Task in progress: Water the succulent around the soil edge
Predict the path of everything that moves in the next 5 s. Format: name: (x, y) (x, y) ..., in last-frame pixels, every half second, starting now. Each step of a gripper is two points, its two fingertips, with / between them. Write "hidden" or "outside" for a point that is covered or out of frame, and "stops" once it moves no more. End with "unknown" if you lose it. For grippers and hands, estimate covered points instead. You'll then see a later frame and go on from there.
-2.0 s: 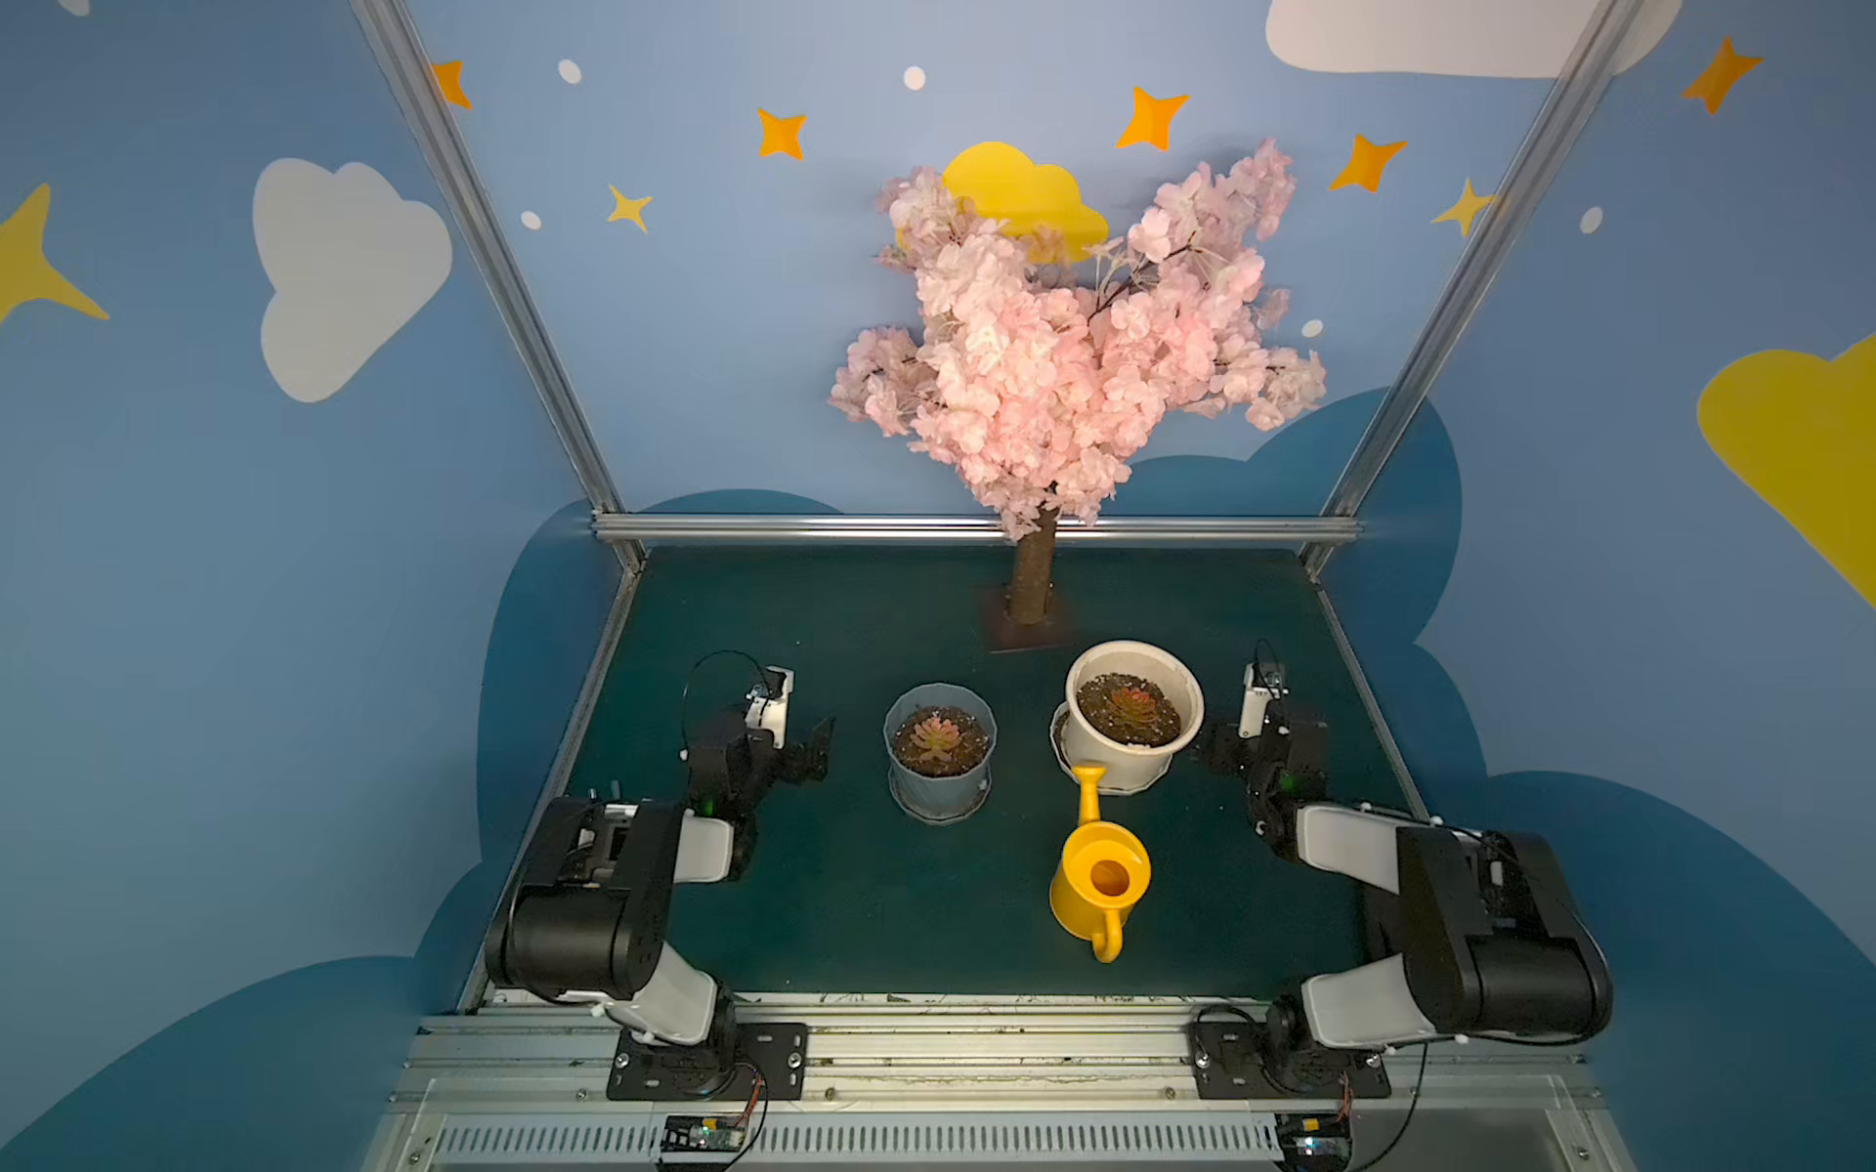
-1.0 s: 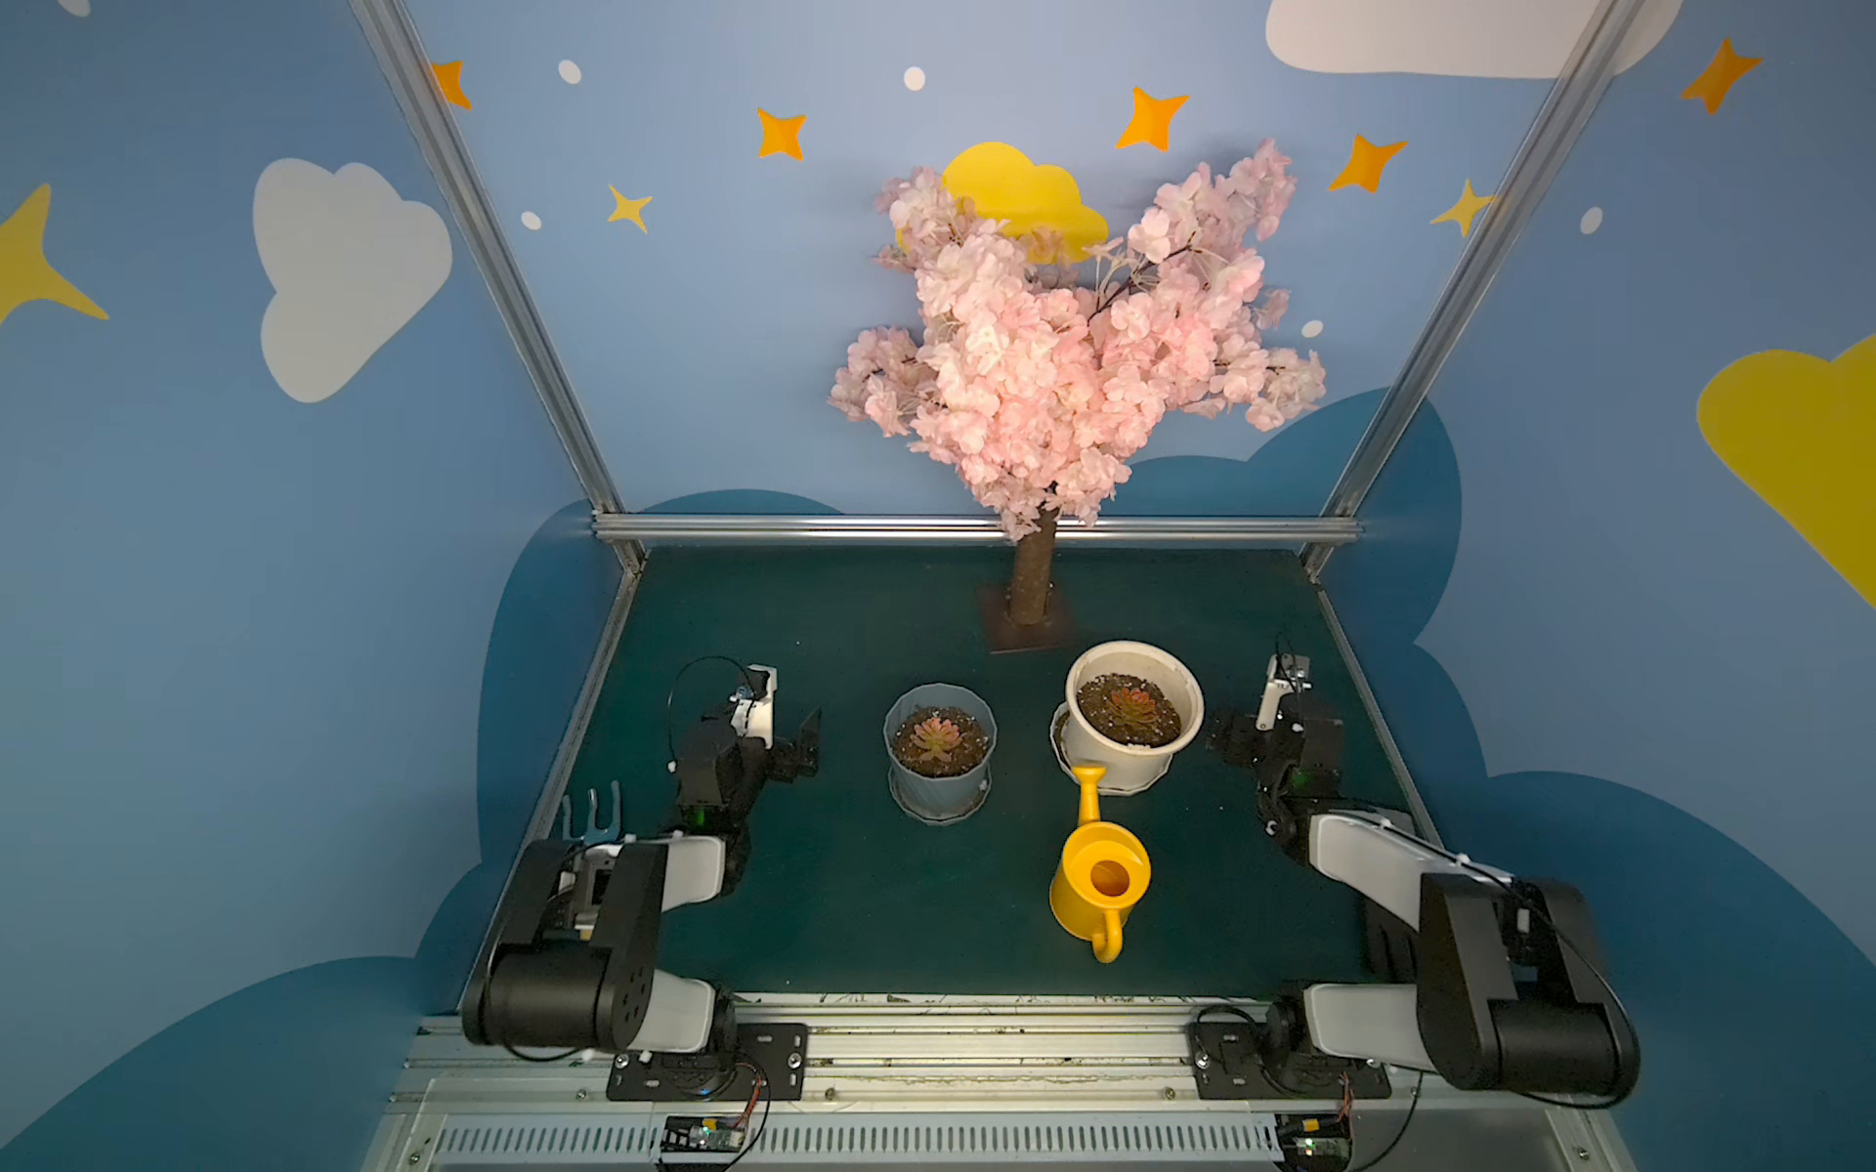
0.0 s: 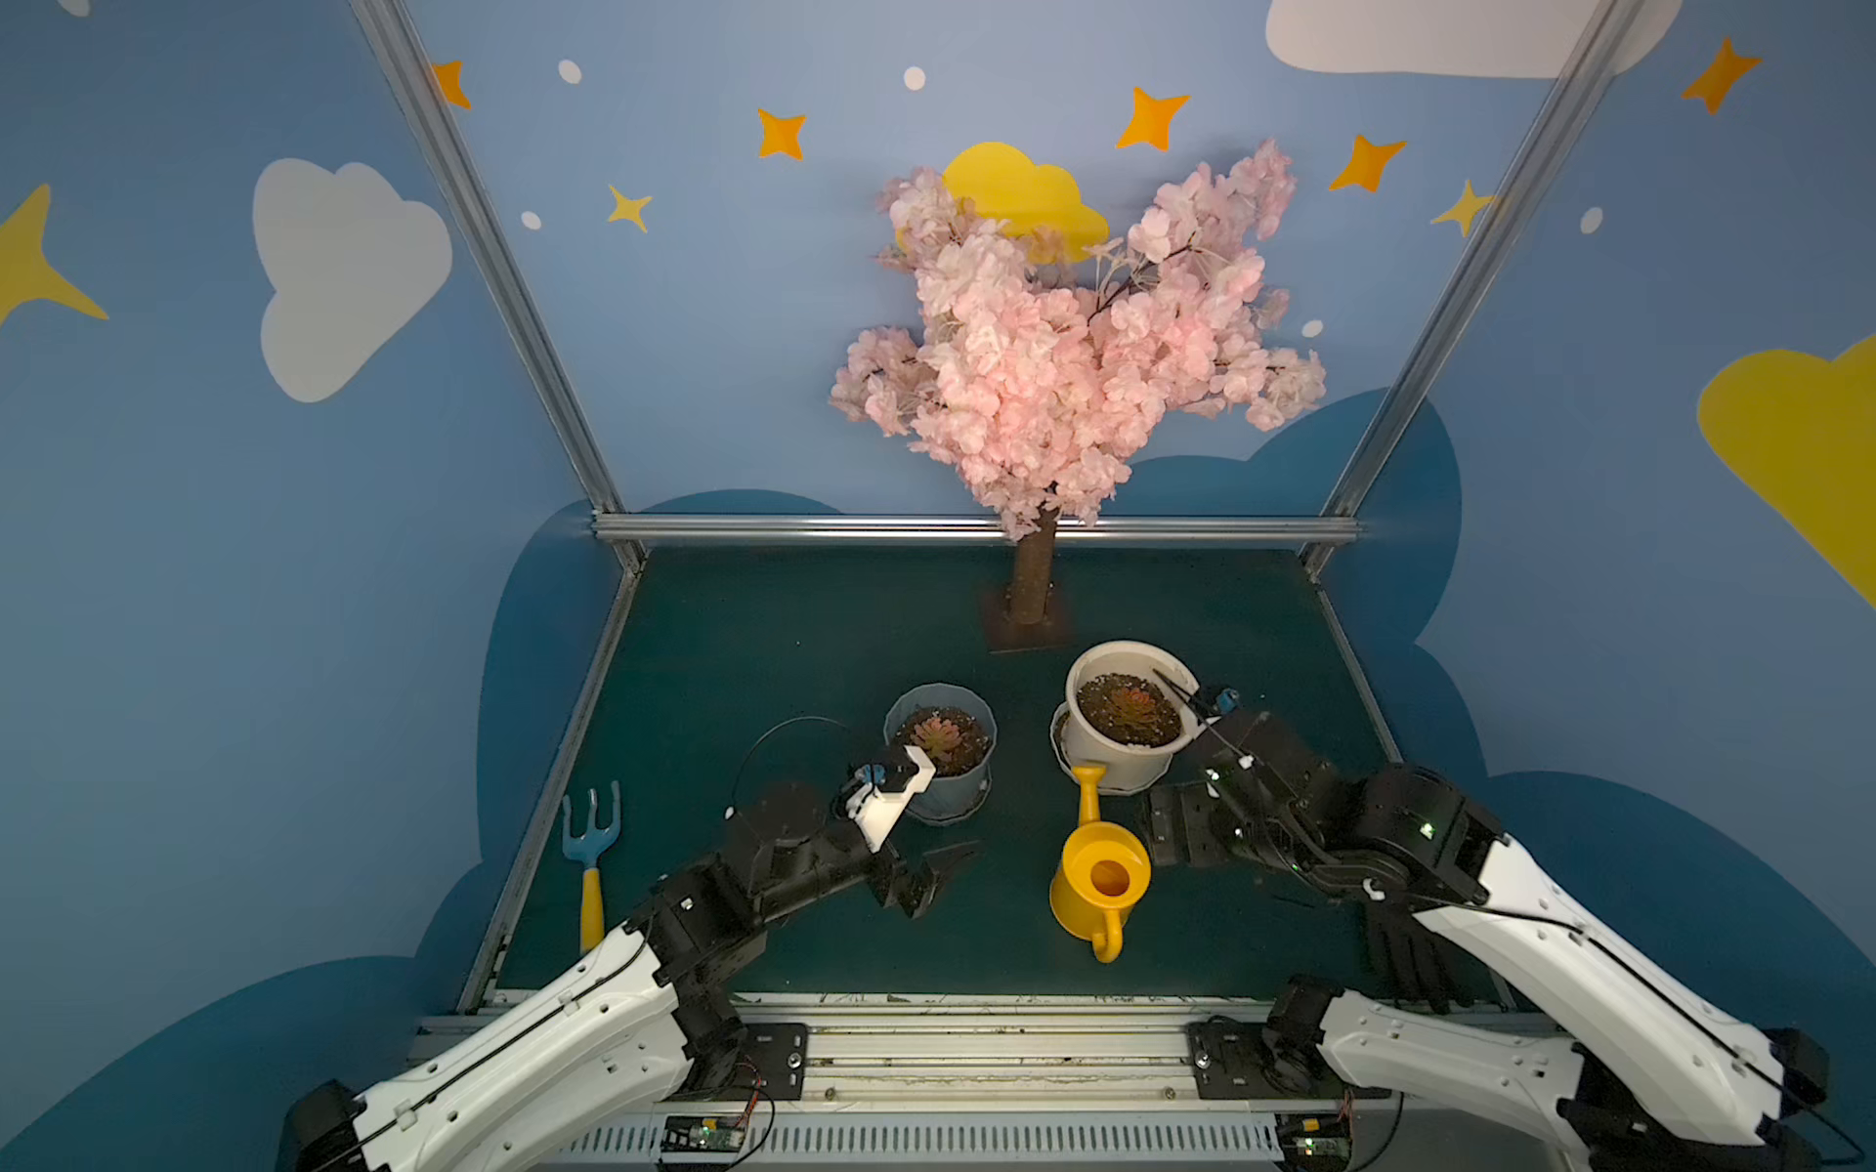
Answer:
yellow watering can: (1099, 870) (1099, 870) (1099, 870) (1099, 870) (1104, 861) (1100, 823) (1102, 789) (1069, 794) (1102, 728) (1170, 671) (1228, 683)
left gripper: (979, 844)/(953, 870) (988, 879)/(958, 904) (987, 888)/(958, 911) (985, 888)/(958, 911) (985, 888)/(958, 911) (980, 876)/(951, 899) (970, 864)/(943, 890) (988, 812)/(967, 845) (998, 792)/(977, 827) (994, 809)/(970, 838) (988, 841)/(964, 867)
right gripper: (1152, 850)/(1155, 797) (1141, 939)/(1131, 885) (1111, 955)/(1110, 916) (1097, 947)/(1122, 936) (1113, 939)/(1135, 930) (1129, 905)/(1147, 894) (1138, 868)/(1156, 857) (1114, 871)/(1132, 859) (1143, 801)/(1161, 789) (1193, 733)/(1211, 721) (1255, 747)/(1272, 733)

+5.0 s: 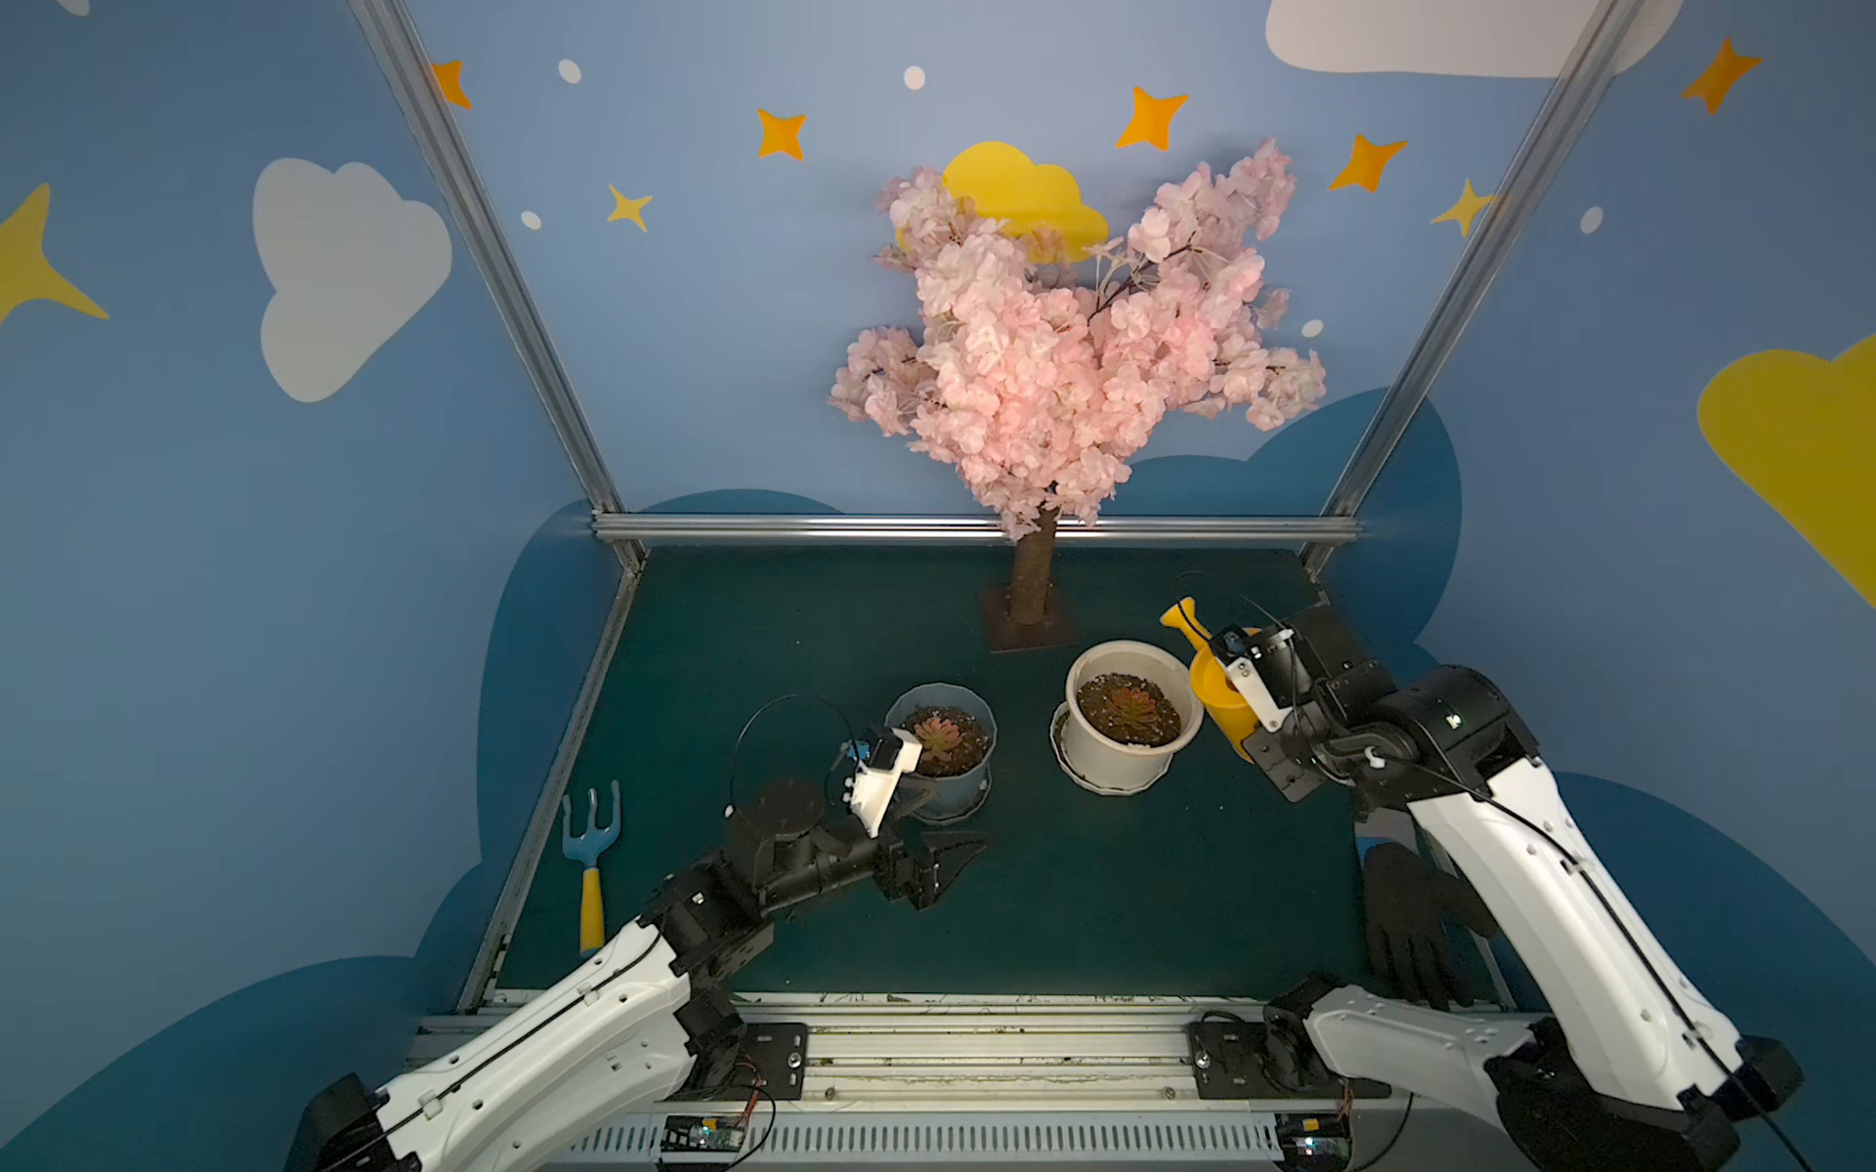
yellow watering can: (1228, 683) (1257, 709) (1243, 706) (1229, 693) (1218, 686) (1208, 679) (1196, 673) (1183, 670) (1171, 669) (1165, 674) (1159, 679)
right gripper: (1254, 747)/(1272, 732) (1281, 771)/(1299, 756) (1263, 762)/(1281, 747) (1250, 749)/(1267, 734) (1239, 742)/(1256, 727) (1228, 735)/(1246, 720) (1216, 729)/(1234, 714) (1202, 726)/(1219, 711) (1189, 724)/(1207, 710) stops

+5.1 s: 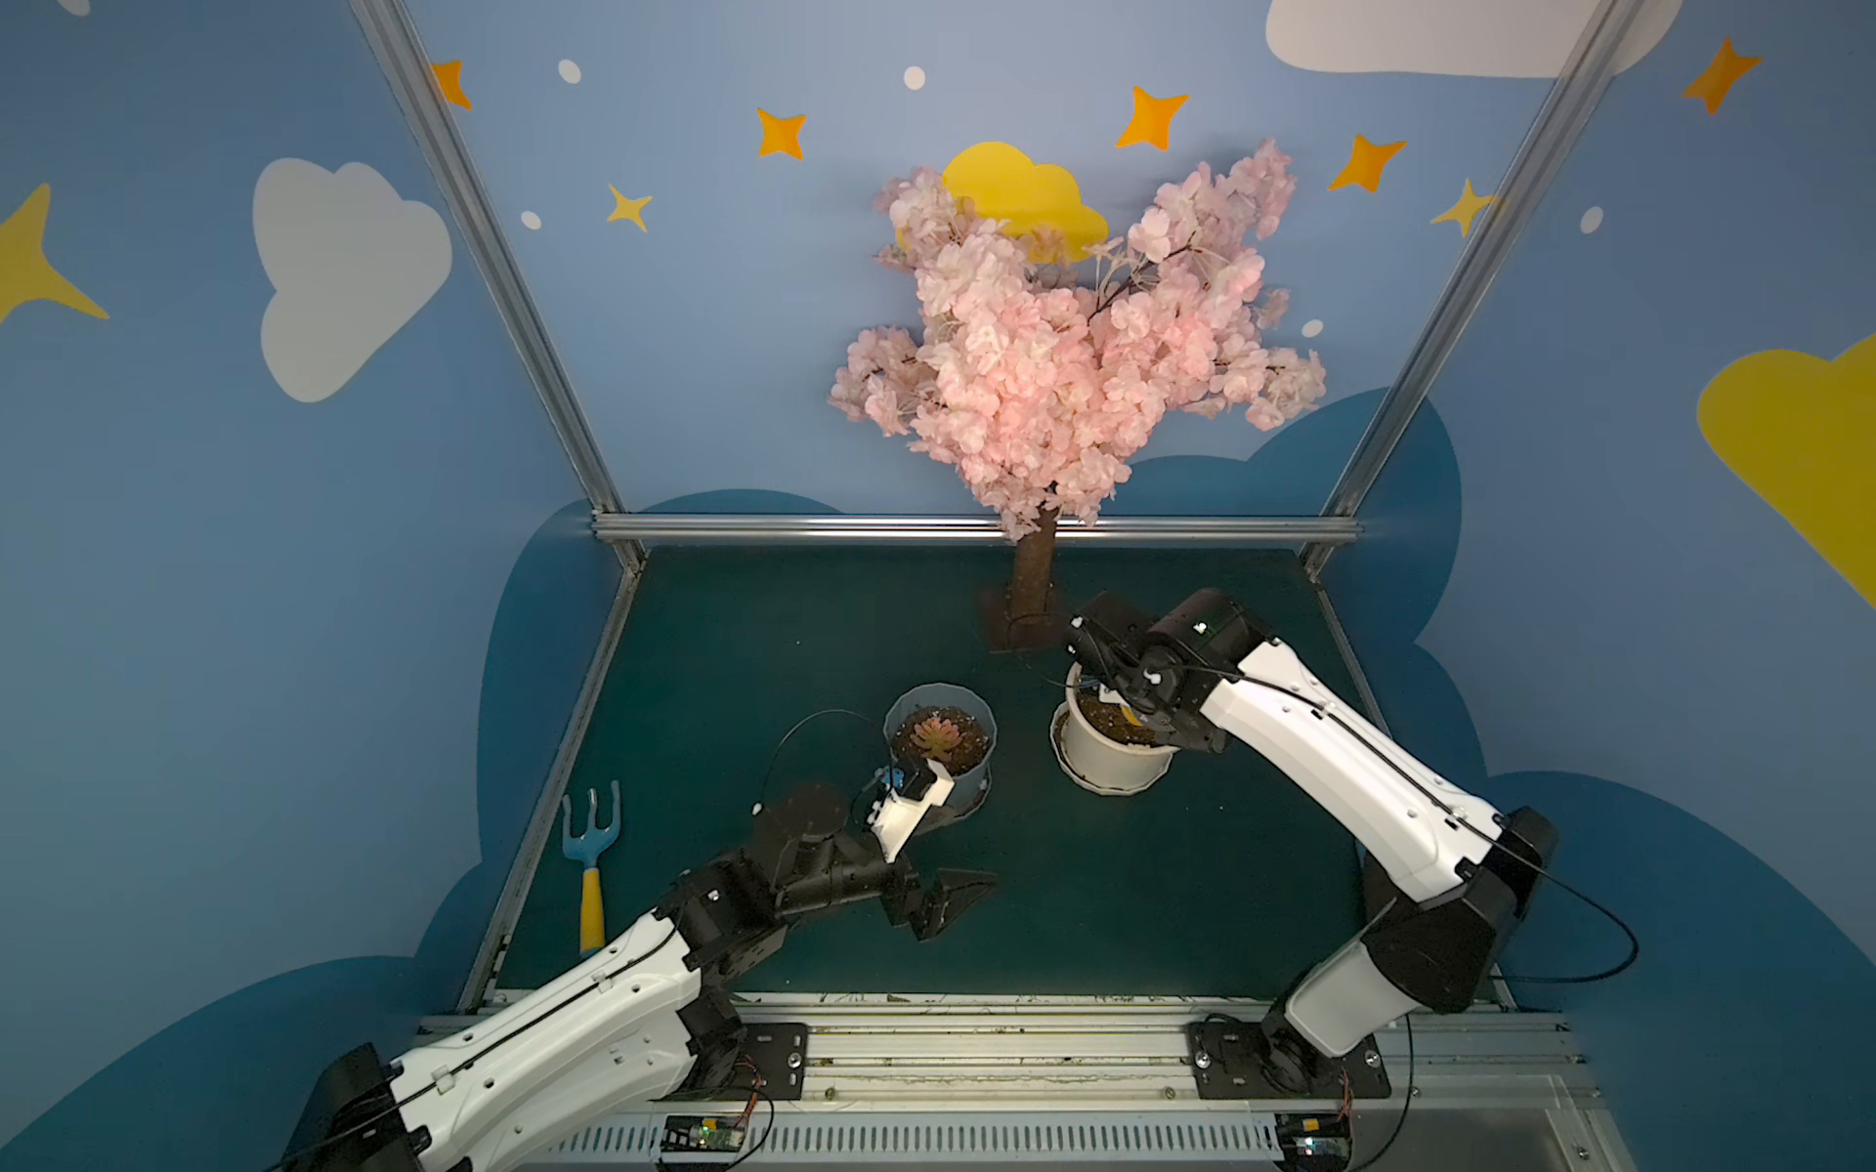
yellow watering can: (1158, 680) (1161, 683) (1169, 694) (1172, 703) (1176, 718) (1181, 724) (1193, 732) (1205, 735) (1214, 735) stops
right gripper: (1178, 732)/(1196, 718) (1184, 738)/(1202, 724) (1196, 750)/(1214, 735) (1202, 762)/(1219, 747) (1214, 776)/(1231, 762) (1222, 785)/(1240, 771) (1234, 794)/(1252, 779) (1246, 800)/(1263, 785) (1252, 800)/(1269, 785) stops

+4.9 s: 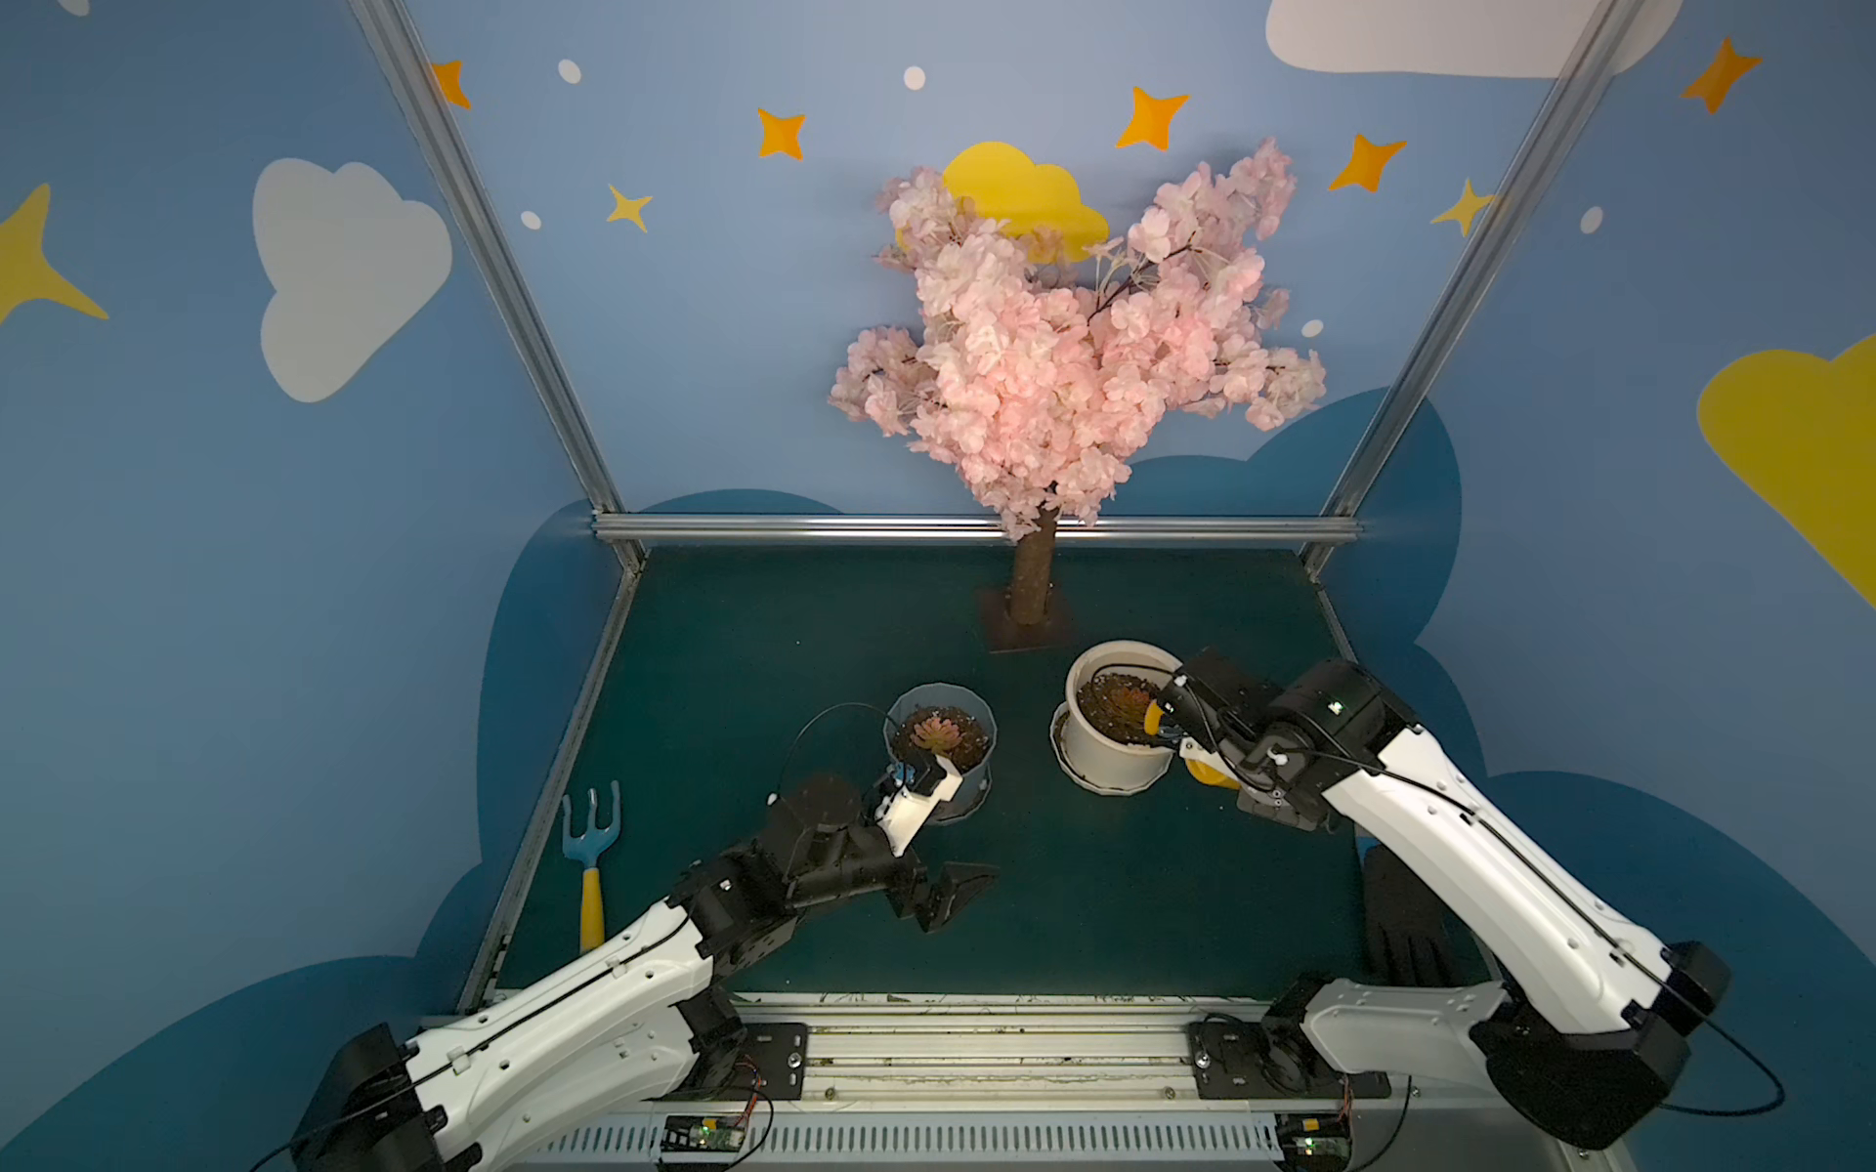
yellow watering can: (1225, 735) (1231, 732) (1237, 730) (1237, 727) (1232, 722) (1228, 718) (1216, 712) (1205, 703) (1198, 699) (1191, 694) (1183, 690)
right gripper: (1263, 803)/(1281, 788) (1266, 800)/(1284, 785) (1269, 797)/(1287, 782) (1267, 795)/(1284, 780) (1262, 789)/(1279, 775) (1257, 785)/(1275, 771) (1246, 774)/(1263, 759) (1234, 762)/(1252, 747) (1225, 756)/(1243, 742) (1216, 751)/(1234, 736) (1206, 745)/(1223, 730)

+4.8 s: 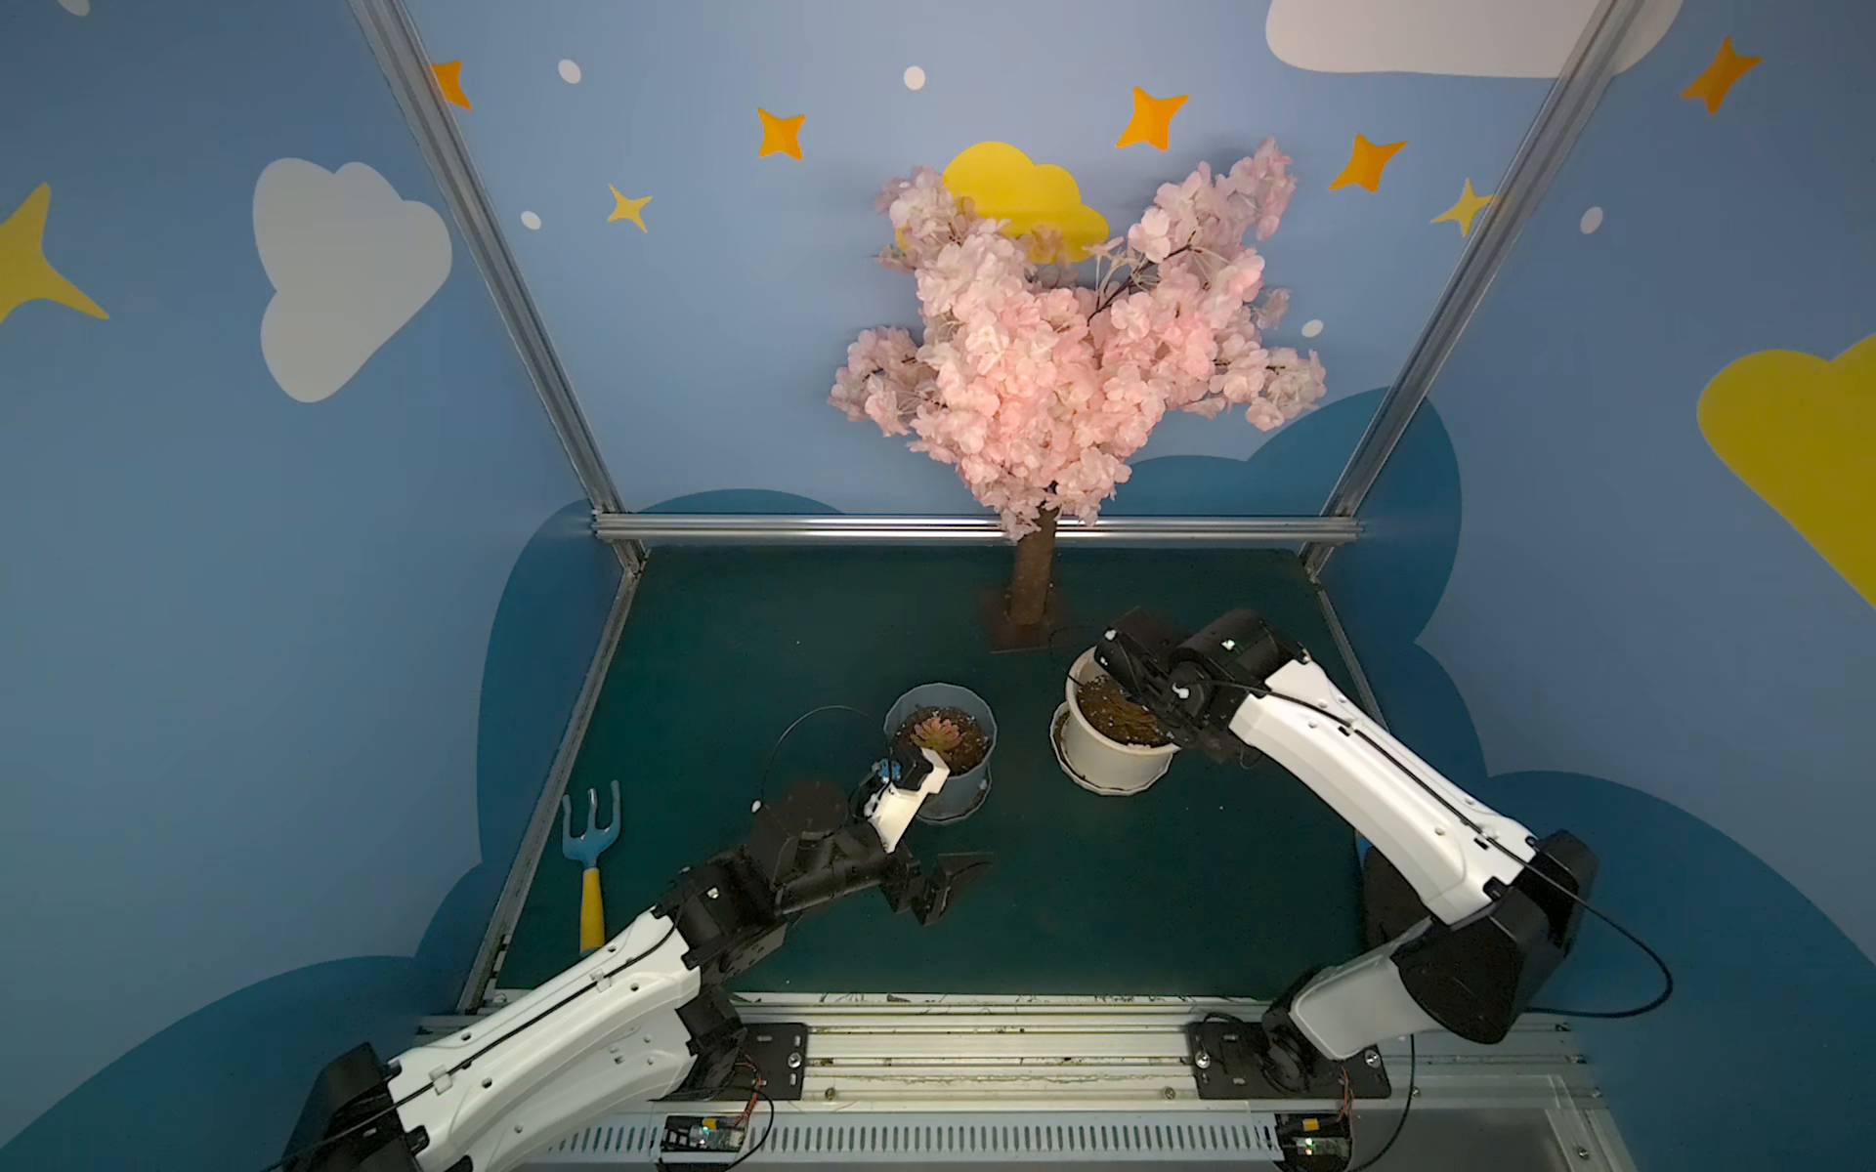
yellow watering can: (1187, 691) (1177, 687) (1167, 687) (1167, 696) (1178, 707) (1193, 719) (1204, 725) (1215, 727) (1223, 723) (1229, 717) (1235, 711)
right gripper: (1211, 747)/(1228, 732) (1198, 741)/(1216, 726) (1188, 742)/(1205, 727) (1189, 753)/(1207, 738) (1204, 770)/(1222, 756) (1223, 789)/(1241, 775) (1235, 799)/(1252, 784) (1242, 798)/(1260, 783) stops

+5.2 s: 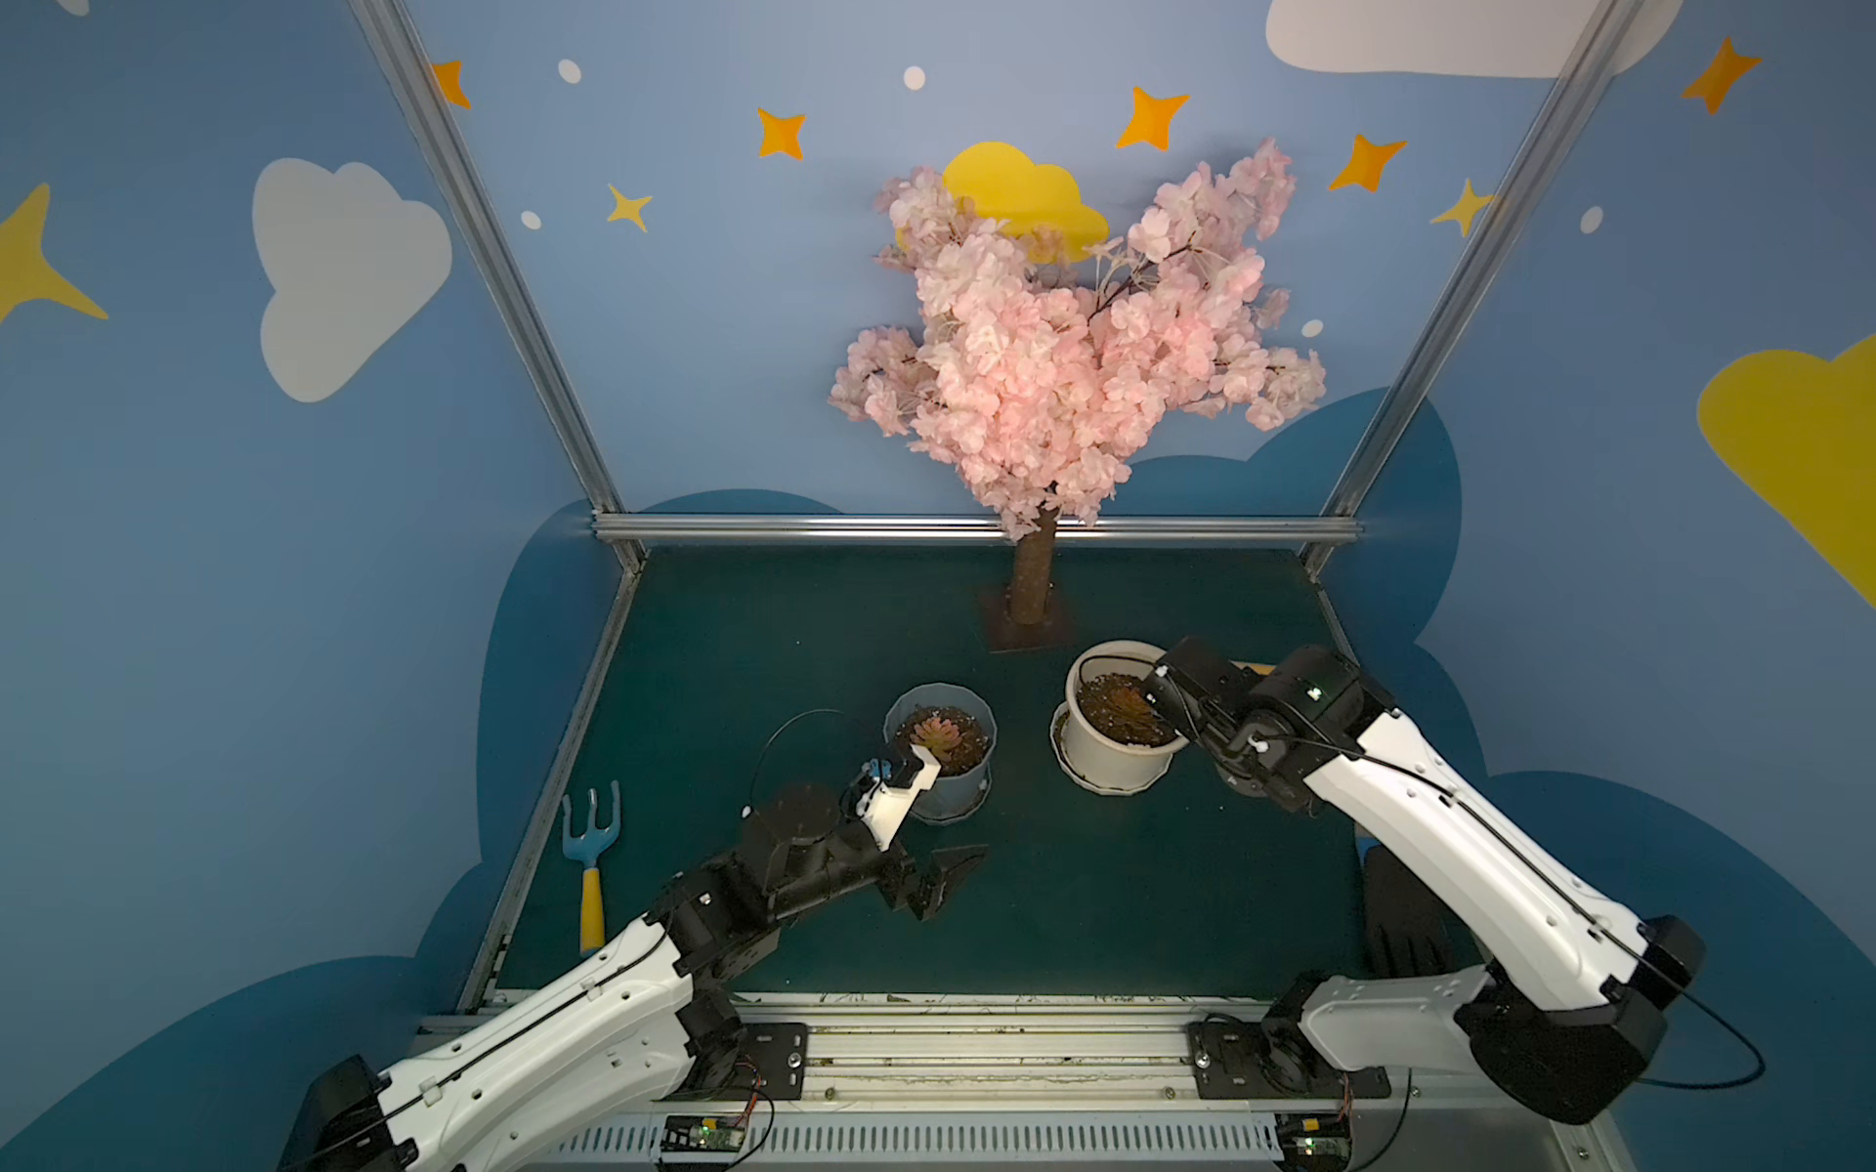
yellow watering can: (1237, 709) (1237, 691) (1172, 716) (1108, 740) (1075, 767) (1063, 795) (1051, 824) stops
left gripper: (988, 847)/(961, 873) (982, 835)/(956, 864) (975, 836)/(950, 867) (967, 837)/(943, 869) (966, 843)/(943, 875) (968, 852)/(946, 883) (969, 861)/(948, 891) (966, 867)/(943, 896) (972, 888)/(948, 920) (1023, 948)/(994, 968) (1047, 939)/(1016, 946)
right gripper: (1246, 785)/(1263, 771) (1254, 779)/(1272, 765) (1196, 805)/(1215, 790) (1137, 831)/(1157, 816) (1097, 855)/(1118, 843) (1069, 878)/(1091, 872) (1040, 902)/(1063, 900) (1018, 913)/(1057, 913) (1056, 917)/(1068, 879) (1126, 851)/(1129, 804) (1146, 853)/(1143, 806)

